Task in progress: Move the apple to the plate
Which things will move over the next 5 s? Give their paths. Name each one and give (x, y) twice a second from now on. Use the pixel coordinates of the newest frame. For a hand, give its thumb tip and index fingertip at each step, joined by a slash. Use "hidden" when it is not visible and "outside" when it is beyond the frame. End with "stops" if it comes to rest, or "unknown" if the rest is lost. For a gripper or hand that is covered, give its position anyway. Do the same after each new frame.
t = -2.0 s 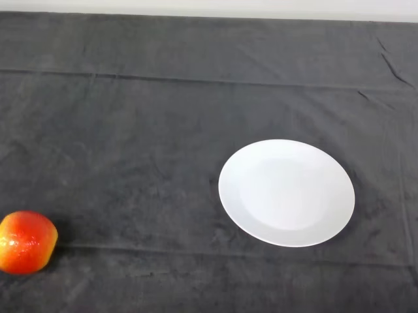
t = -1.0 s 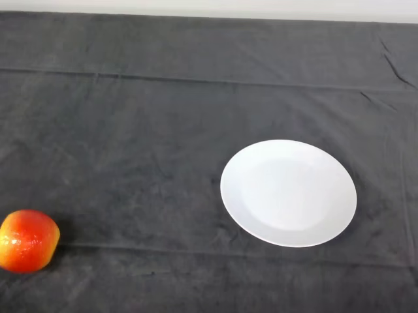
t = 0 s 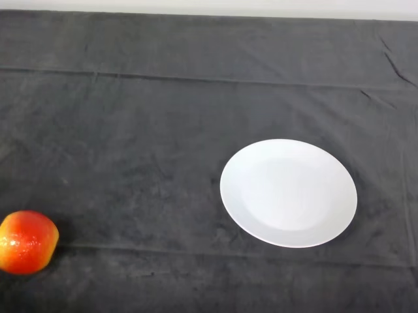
red and yellow apple: (27, 243) (26, 245) (31, 246) (47, 252) (56, 253) (56, 253) (56, 253) (56, 253) (57, 251) stops
black robot hand: outside (5, 156)/(0, 98) (55, 158)/(0, 82) (82, 137)/(0, 65) (89, 140)/(0, 62) (85, 149)/(0, 59) (79, 170)/(0, 59) (72, 205)/(1, 60) (65, 257)/(21, 96) (52, 284)/(28, 126) (57, 291)/(38, 145)

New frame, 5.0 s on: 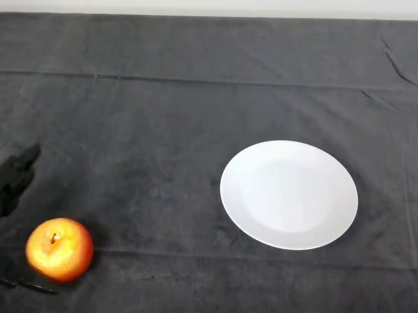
red and yellow apple: (59, 250) (65, 246) (71, 231) (72, 224) (87, 196) (116, 166) (166, 158) (218, 161) (265, 181) (290, 174) (287, 178)
black robot hand: (57, 291)/(38, 145) (78, 304)/(67, 166) (91, 267)/(98, 197) (92, 262)/(99, 190) (102, 235)/(114, 162) (131, 206)/(138, 133) (183, 198)/(189, 125) (231, 203)/(247, 128) (272, 225)/(297, 151) (293, 218)/(324, 145) (291, 220)/(320, 151)

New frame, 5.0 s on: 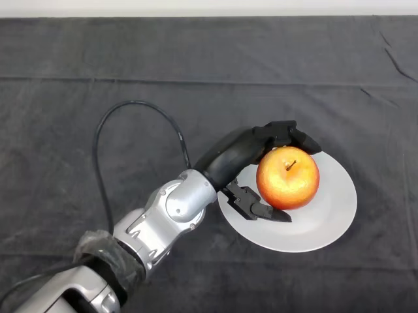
red and yellow apple: (287, 178) (281, 186) (257, 164) (311, 171) (291, 178) (290, 181) (317, 173) (283, 153) (310, 153) (315, 157) (319, 159)
black robot hand: (291, 220)/(320, 151) (279, 231)/(309, 123) (274, 231)/(311, 96) (268, 230)/(304, 96) (238, 187)/(259, 42) (197, 135)/(175, 0) (135, 125)/(67, 0) (74, 103)/(0, 0) (12, 112)/(0, 0) outside outside

